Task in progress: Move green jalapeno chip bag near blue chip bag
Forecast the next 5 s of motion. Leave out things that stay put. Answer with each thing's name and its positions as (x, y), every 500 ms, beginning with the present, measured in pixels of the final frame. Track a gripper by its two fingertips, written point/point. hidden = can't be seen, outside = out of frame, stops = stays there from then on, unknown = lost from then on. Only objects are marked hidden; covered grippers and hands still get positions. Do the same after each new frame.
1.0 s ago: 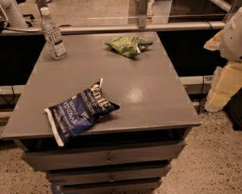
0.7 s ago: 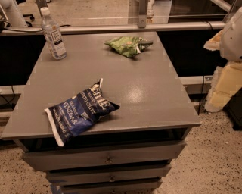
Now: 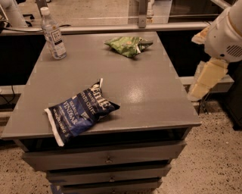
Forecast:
green jalapeno chip bag: (129, 46) (129, 46) (129, 46) (129, 46) (129, 46) (129, 46) (128, 45) (127, 44) (128, 44) (129, 43) (127, 41)
robot gripper: (192, 98)/(193, 40) (173, 82)/(180, 32) (158, 72)/(170, 28) (148, 66)/(163, 29) (138, 59)/(157, 30) (132, 54)/(148, 32) (130, 50)/(142, 36) (131, 48)/(137, 41) (135, 45)/(137, 42) (137, 42)/(139, 39) (136, 38)/(138, 35)

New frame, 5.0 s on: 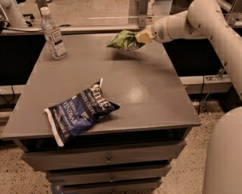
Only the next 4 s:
green jalapeno chip bag: (127, 41) (120, 45) (113, 51) (114, 62) (122, 72) (126, 77) (129, 79) (131, 80) (132, 83)
robot gripper: (136, 38)/(138, 35) (130, 40)/(131, 37) (124, 45)/(125, 41) (126, 55)/(127, 51) (134, 66)/(135, 62) (139, 73)/(140, 69) (141, 78)/(143, 73) (143, 83)/(146, 72) (145, 93)/(154, 63)

